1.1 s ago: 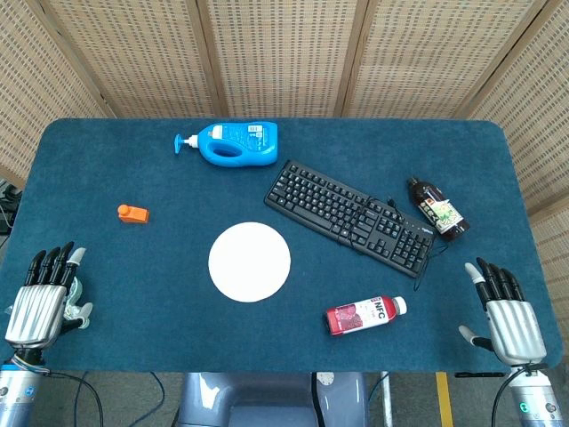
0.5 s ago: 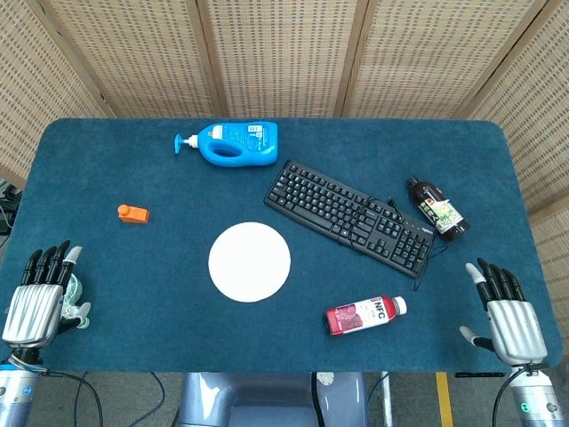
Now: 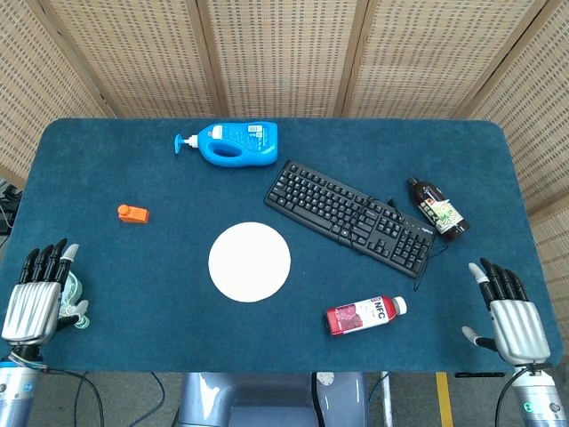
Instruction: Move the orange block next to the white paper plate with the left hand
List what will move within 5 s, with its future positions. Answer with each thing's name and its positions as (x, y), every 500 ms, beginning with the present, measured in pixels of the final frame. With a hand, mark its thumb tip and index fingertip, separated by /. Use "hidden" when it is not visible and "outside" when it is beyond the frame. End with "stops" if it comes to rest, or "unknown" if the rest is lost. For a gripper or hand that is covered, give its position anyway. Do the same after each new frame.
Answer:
orange block: (133, 213) (133, 213) (133, 213) (133, 213) (133, 213) (133, 213) (136, 219) (137, 214) (164, 233) (173, 248) (181, 255)
left robot hand: (87, 302)/(76, 245) (82, 275)/(72, 218) (85, 244)/(82, 190) (96, 234)/(94, 197) (111, 228)/(110, 198) (121, 228)/(121, 200) (129, 229)/(129, 208) (132, 223)/(132, 205) (155, 239)/(162, 222) (163, 253)/(173, 237) (171, 258)/(183, 243)

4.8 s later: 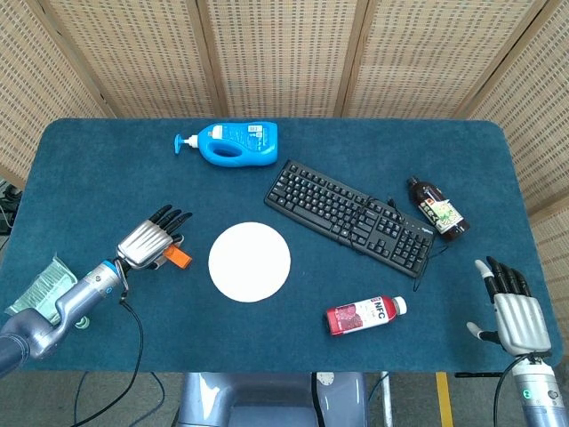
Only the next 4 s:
orange block: (176, 255) (188, 254) (188, 254) (189, 255) (193, 259) (195, 261) (193, 261) stops
left robot hand: (166, 258)/(178, 244) (179, 257)/(190, 243) (178, 257)/(189, 243) (180, 256)/(193, 245) (183, 258)/(196, 248) (186, 260)/(199, 250) (184, 260)/(198, 250) (182, 250)/(212, 222) (173, 238)/(190, 201)

